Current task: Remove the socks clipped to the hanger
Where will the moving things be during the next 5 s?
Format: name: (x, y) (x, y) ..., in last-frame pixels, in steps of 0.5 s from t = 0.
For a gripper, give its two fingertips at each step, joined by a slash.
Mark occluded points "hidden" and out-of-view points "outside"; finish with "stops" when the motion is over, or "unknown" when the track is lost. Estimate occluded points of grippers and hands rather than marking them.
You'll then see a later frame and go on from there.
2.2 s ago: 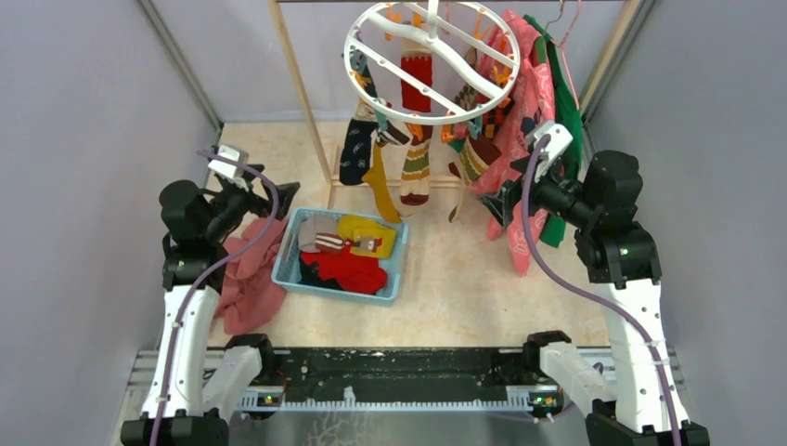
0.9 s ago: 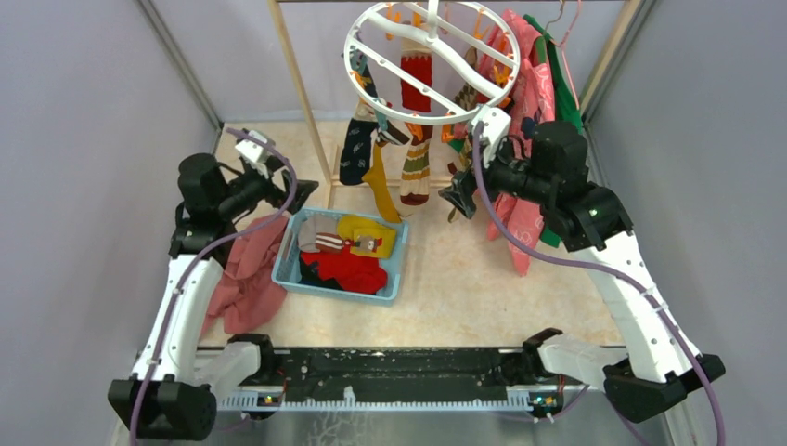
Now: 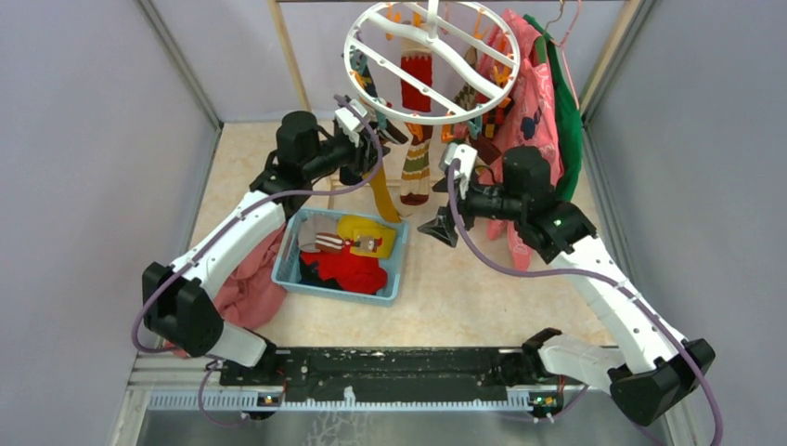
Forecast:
mustard yellow sock: (382, 179) (382, 182) (392, 199) (392, 208) (388, 216) (386, 220) (384, 222) (381, 223) (380, 222) (381, 222) (383, 231)
navy Santa sock: (357, 145) (358, 145) (369, 156) (376, 161) (378, 163) (374, 165) (370, 167) (371, 166) (375, 163) (370, 166) (378, 166)
navy sock with yellow belt motif: (364, 89) (362, 96) (349, 101) (351, 107) (354, 114) (355, 117) (357, 120) hidden (348, 110) stops
red and beige sock: (417, 76) (413, 79) (397, 79) (383, 80) stops
brown argyle sock: (466, 89) (467, 91) (451, 84) (434, 83) (429, 84) (431, 83) (438, 86) (435, 83) (433, 85) (440, 86) (432, 86)
black and red argyle sock: (491, 105) (489, 106) (483, 99) (475, 97) stops
robot's left gripper: (381, 139)/(390, 149) (393, 159)/(393, 159) (399, 182)/(399, 183) (396, 174)/(398, 178) (378, 132)/(393, 150) (380, 132)/(395, 150) (387, 120)/(411, 135) (386, 119)/(416, 134) (398, 124)/(414, 132) stops
robot's right gripper: (418, 227)/(431, 189) (387, 228)/(396, 194) (379, 204)/(387, 185) (382, 194)/(382, 194) (379, 200)/(379, 200) (377, 215)/(378, 214) (377, 214)/(377, 214) (375, 213)/(375, 213) (375, 211)/(375, 210) (376, 211)/(376, 210) (377, 220)/(377, 220)

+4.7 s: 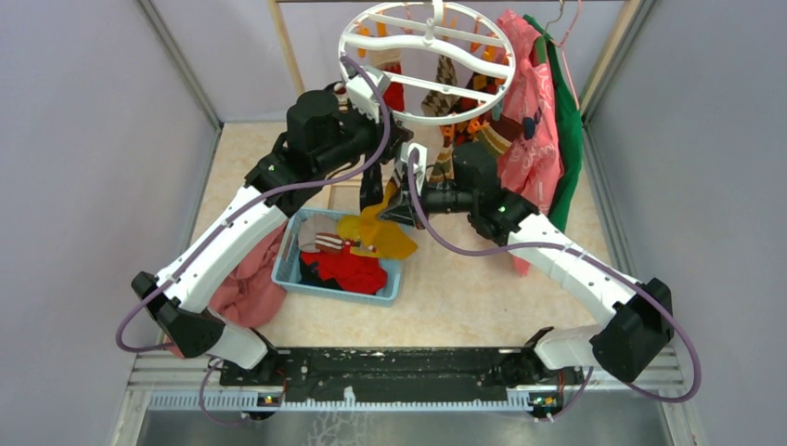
mustard yellow sock: (381, 225) (385, 235) (382, 244) (383, 241) (360, 240) (347, 251) (348, 261) stops
navy Santa sock: (373, 166) (381, 166) (389, 166) (389, 166) (386, 168) (384, 169) (383, 167) (383, 167) (386, 173) (395, 200) (395, 199)
navy sock with yellow belt motif: (348, 110) (350, 117) (355, 129) (356, 130) (355, 128) (354, 126) (354, 126) (354, 126) (353, 127) (362, 140) (362, 140)
red and beige sock: (389, 80) (382, 84) (379, 89) (379, 90) (379, 89) (381, 89) (381, 89) (381, 89) (379, 90) (372, 97) (367, 96)
brown argyle sock: (439, 86) (428, 85) (425, 86) (424, 86) (424, 86) (426, 86) (427, 86) (427, 86) (427, 88) (419, 90) (409, 89)
black and red argyle sock: (475, 97) (470, 95) (467, 94) (467, 94) (467, 94) (468, 94) (469, 94) (469, 94) (469, 95) (464, 93) (456, 90)
robot's left gripper: (405, 128)/(413, 133) (388, 128)/(417, 151) (358, 170)/(370, 214) (378, 222)/(378, 252) (363, 231)/(363, 231) (326, 242)/(331, 260) (346, 175)/(366, 209) (369, 146)/(391, 168) (394, 159)/(394, 159) (398, 186)/(398, 186) (397, 181)/(399, 187)
robot's right gripper: (376, 215)/(376, 215) (380, 225)/(380, 225) (381, 234)/(381, 234) (373, 228)/(373, 228) (376, 231)/(379, 201) (407, 204)/(421, 170) (419, 209)/(433, 172) (415, 215)/(427, 178) (398, 220)/(407, 189) (393, 203)/(406, 175) (391, 200)/(391, 200)

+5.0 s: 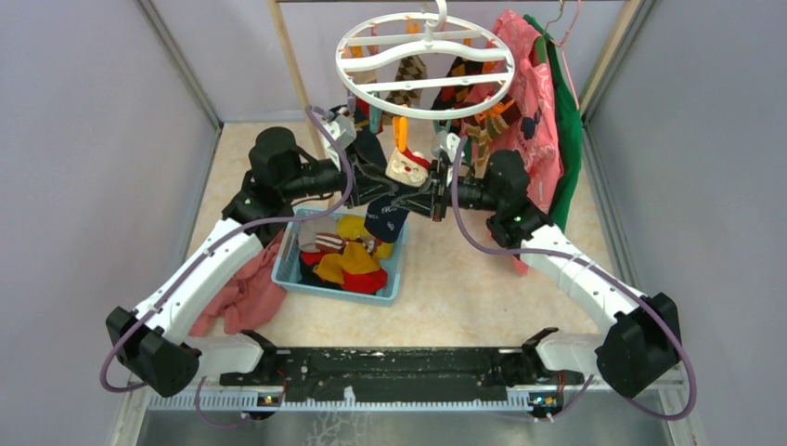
navy Santa sock: (395, 198) (394, 200) (393, 199) (395, 200) (398, 203) (400, 206) (401, 210) (402, 213) (400, 213) (390, 218) (337, 224)
robot's left gripper: (396, 177)/(399, 186) (389, 134)/(406, 157) (391, 118)/(411, 134) (396, 116)/(411, 125) (405, 122)/(407, 123) (399, 122)/(403, 126) (380, 132)/(399, 160) (376, 187)/(380, 226) (388, 228)/(387, 239) (386, 233)/(386, 233) (336, 212)/(336, 212)
robot's right gripper: (391, 200)/(391, 200) (390, 202)/(390, 201) (390, 201)/(390, 201) (390, 203)/(390, 203) (393, 210)/(393, 209) (398, 212)/(398, 211) (399, 217)/(399, 216) (398, 224)/(398, 223) (396, 223)/(395, 222) (396, 224)/(396, 209) (398, 226)/(400, 198)

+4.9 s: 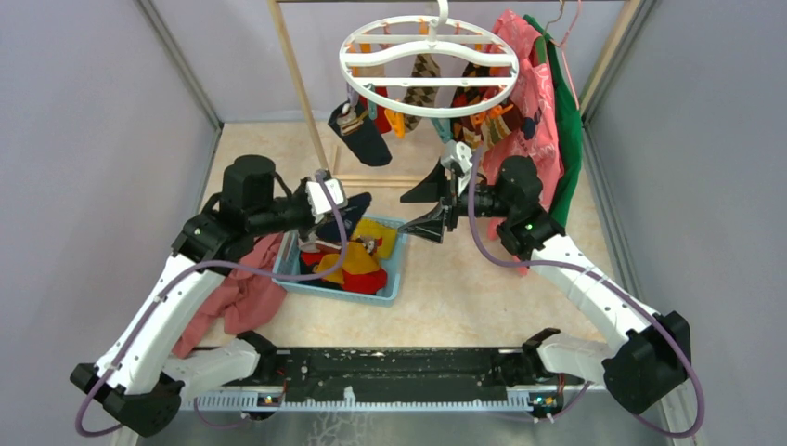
navy Santa sock: (339, 222) (323, 238) (307, 254) stops
navy sock with yellow belt motif: (360, 133) (363, 137) (365, 140) (365, 140) (365, 140) (368, 140) (375, 145) (389, 170) (387, 178) (384, 184) (384, 184)
red and beige sock: (376, 102) (376, 103) (375, 105) (375, 105) (375, 105) (375, 105) (370, 106) (362, 115) (362, 122) (363, 129) (361, 133)
brown argyle sock: (419, 91) (417, 92) (415, 92) (414, 92) (414, 92) (414, 92) (416, 92) (397, 102) (387, 101) (379, 99) (380, 98)
black and red argyle sock: (466, 94) (464, 93) (463, 92) (462, 92) (462, 92) (462, 92) (464, 91) (450, 89) (438, 89) (427, 90) (424, 93)
robot's left gripper: (345, 211)/(345, 211) (313, 238)/(314, 239) (313, 241)/(319, 261) (322, 186)/(341, 223) (319, 125)/(350, 156) (337, 112)/(360, 132) (363, 132)/(363, 132) (373, 152)/(373, 152) (376, 164)/(376, 164) (374, 150)/(379, 167) (374, 121)/(386, 146)
robot's right gripper: (398, 226)/(400, 199) (398, 225)/(401, 198) (398, 225)/(401, 197) (398, 225)/(401, 197) (399, 228)/(402, 200) (398, 228)/(401, 200) (395, 217)/(402, 192) (389, 191)/(401, 163) (387, 191)/(395, 162) (385, 188)/(385, 187) (385, 187)/(385, 187)

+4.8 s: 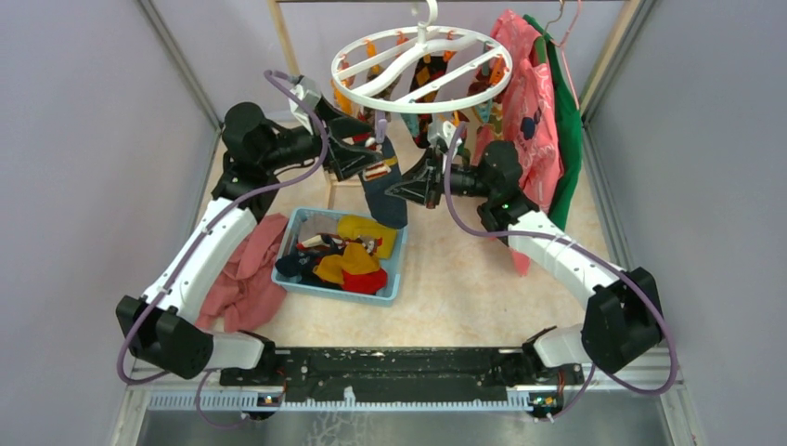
navy sock with yellow belt motif: (384, 184) (384, 185) (384, 187) (383, 188) (383, 189) (387, 201) (391, 223) (389, 232) (386, 241) stops
robot's left gripper: (372, 127)/(382, 153) (378, 117)/(391, 139) (387, 118)/(397, 133) (390, 118)/(398, 129) (394, 121)/(397, 125) (393, 120)/(396, 124) (388, 123)/(394, 134) (363, 154)/(376, 183) (365, 195)/(371, 232) (384, 221)/(385, 253) (383, 234)/(383, 236)
robot's right gripper: (384, 188)/(385, 188) (385, 191)/(385, 190) (386, 194)/(386, 193) (387, 197)/(387, 197) (388, 198)/(388, 198) (389, 207)/(389, 206) (389, 212)/(389, 211) (390, 225)/(390, 224) (382, 235)/(381, 235) stops

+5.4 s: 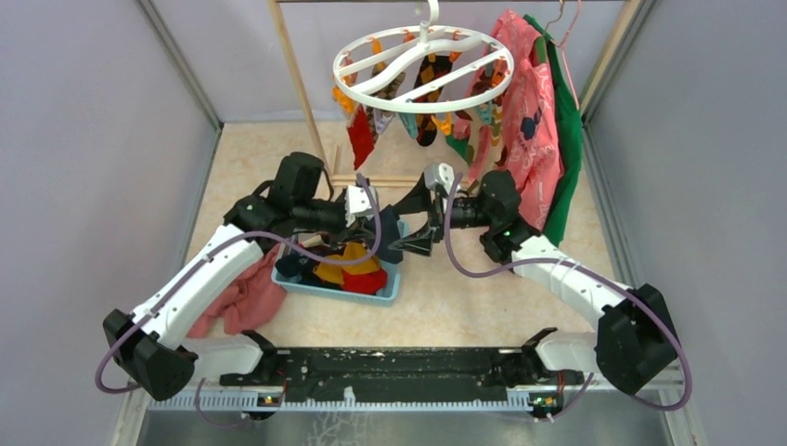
navy sock with yellow belt motif: (386, 234) (356, 221) (363, 252) (368, 276) (369, 281) stops
red and beige sock: (360, 133) (354, 143) (361, 134) (358, 139) (358, 139) (357, 139) (359, 140) (357, 141) (357, 143) (358, 150) (366, 176)
black and red argyle sock: (429, 97) (429, 102) (429, 97) (429, 101) (429, 101) (429, 101) (429, 101) (429, 101) (429, 101) (425, 103) (407, 107)
robot's left gripper: (376, 234)/(376, 234) (348, 217)/(348, 217) (357, 251)/(357, 251) (361, 271)/(362, 284) (356, 236)/(364, 269) (318, 182)/(342, 210) (328, 136)/(355, 154) (340, 115)/(363, 127) (348, 108)/(356, 113) (349, 120)/(349, 120) (361, 152)/(361, 152)
robot's right gripper: (388, 243)/(387, 212) (401, 232)/(403, 198) (407, 231)/(410, 196) (409, 228)/(413, 193) (409, 229)/(414, 194) (409, 229)/(414, 194) (409, 230)/(414, 195) (409, 230)/(414, 195) (409, 230)/(415, 195) (409, 231)/(415, 195) (403, 217)/(411, 186)

